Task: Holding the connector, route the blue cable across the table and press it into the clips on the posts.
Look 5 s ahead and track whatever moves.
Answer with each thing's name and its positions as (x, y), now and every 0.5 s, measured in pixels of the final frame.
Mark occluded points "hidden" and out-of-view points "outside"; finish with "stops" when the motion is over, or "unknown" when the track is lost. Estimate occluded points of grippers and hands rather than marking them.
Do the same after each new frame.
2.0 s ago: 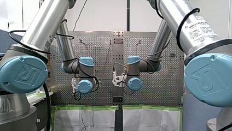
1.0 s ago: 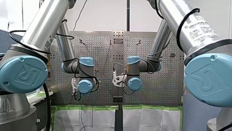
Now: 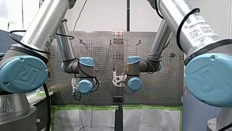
thin blue cable: (87, 108) (87, 108) (87, 108) (86, 109) (86, 109) (87, 107) (88, 104) (86, 101) (83, 98) (80, 95) (75, 91)
robot's left gripper: (94, 79) (94, 79) (95, 82) (95, 82) (95, 82) (97, 79) (95, 71) (91, 62) (86, 57) (82, 50) (75, 45)
robot's right gripper: (124, 78) (124, 78) (122, 85) (122, 92) (122, 92) (125, 91) (122, 79) (115, 62) (110, 53) (106, 50) (105, 43)

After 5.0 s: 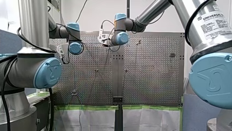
thin blue cable: (75, 91) (74, 90) (73, 89) (72, 89) (71, 89) (72, 90) (72, 90) (73, 89) (73, 88) stops
robot's left gripper: (75, 45) (75, 41) (74, 41) (73, 41) (73, 43) (75, 44) (74, 45) (71, 46) (73, 46) (77, 40) (82, 40)
robot's right gripper: (105, 43) (102, 37) (97, 39) (97, 40) (97, 41) (100, 39) (101, 38) (101, 40) (101, 45) stops

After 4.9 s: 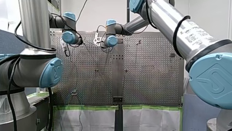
robot's left gripper: (81, 40) (85, 40) (88, 41) (86, 42) (85, 45) (86, 52) (86, 63) (88, 67) (90, 70) stops
robot's right gripper: (102, 46) (102, 46) (102, 46) (102, 46) (103, 48) (104, 57) (105, 63) (106, 68) (107, 68) (108, 71) (111, 70)

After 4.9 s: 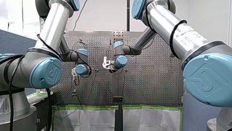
thin blue cable: (72, 86) (72, 86) (72, 85) (73, 85) (74, 84) (75, 84) (75, 83) stops
robot's left gripper: (90, 70) (90, 68) (88, 71) (88, 70) (92, 69) (101, 68) (105, 68) (106, 67) (107, 71) stops
robot's right gripper: (111, 70) (113, 68) (113, 69) (114, 71) (116, 71) stops

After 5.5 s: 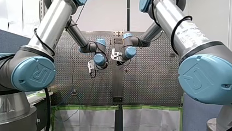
thin blue cable: (76, 81) (76, 78) (75, 74) (74, 72) (74, 72) (75, 72) (74, 71) (74, 71) (74, 71) (75, 70) (76, 70)
robot's left gripper: (105, 65) (105, 56) (106, 49) (105, 44) (105, 41) (105, 43) (105, 45) (102, 44) (103, 46) (104, 45) (105, 44)
robot's right gripper: (118, 63) (118, 56) (119, 45) (119, 42) (120, 41) (121, 40) (123, 43) (127, 43) (128, 42) (129, 40) (130, 41)

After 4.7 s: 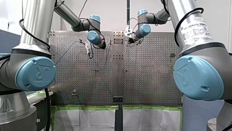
thin blue cable: (75, 70) (77, 69) (79, 68) stops
robot's left gripper: (104, 45) (106, 40) (114, 38) (119, 40) (119, 37) (120, 39) (120, 44) (120, 44) (119, 45) (118, 42) (117, 48)
robot's right gripper: (130, 41) (131, 42) (131, 40) (131, 41) (132, 41) (132, 41) (132, 41) (132, 41) (132, 42) (131, 46) (131, 49)

